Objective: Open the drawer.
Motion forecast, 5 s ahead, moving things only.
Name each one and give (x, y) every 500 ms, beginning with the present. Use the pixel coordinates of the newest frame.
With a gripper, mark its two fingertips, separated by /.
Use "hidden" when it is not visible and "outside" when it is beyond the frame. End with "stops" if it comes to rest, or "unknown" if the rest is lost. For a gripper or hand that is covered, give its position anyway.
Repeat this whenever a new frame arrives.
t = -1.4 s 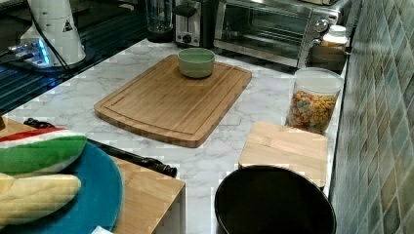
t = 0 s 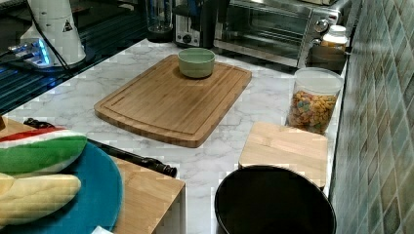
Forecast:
wooden drawer with black handle: (67, 184) (67, 184) (67, 184) (67, 184) (67, 184) (67, 184) (67, 184) (67, 184) (67, 184) (70, 181) (84, 169)
black robot gripper: (193, 31)/(221, 23) (171, 60)/(202, 50) (149, 90)/(182, 76) (126, 111)/(162, 94) (103, 126)/(142, 107) (87, 141)/(127, 120) (96, 148)/(135, 129) (99, 156)/(137, 139) (99, 163)/(136, 149) (101, 166)/(137, 154) (112, 151)/(147, 139)

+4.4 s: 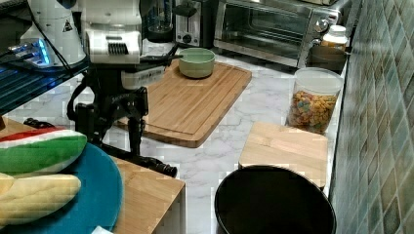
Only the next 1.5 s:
wooden drawer with black handle: (67, 184) (82, 171) (96, 159) (114, 141)
black robot gripper: (98, 169)/(135, 157) (110, 154)/(145, 142) (122, 138)/(155, 126) (138, 120)/(170, 112)

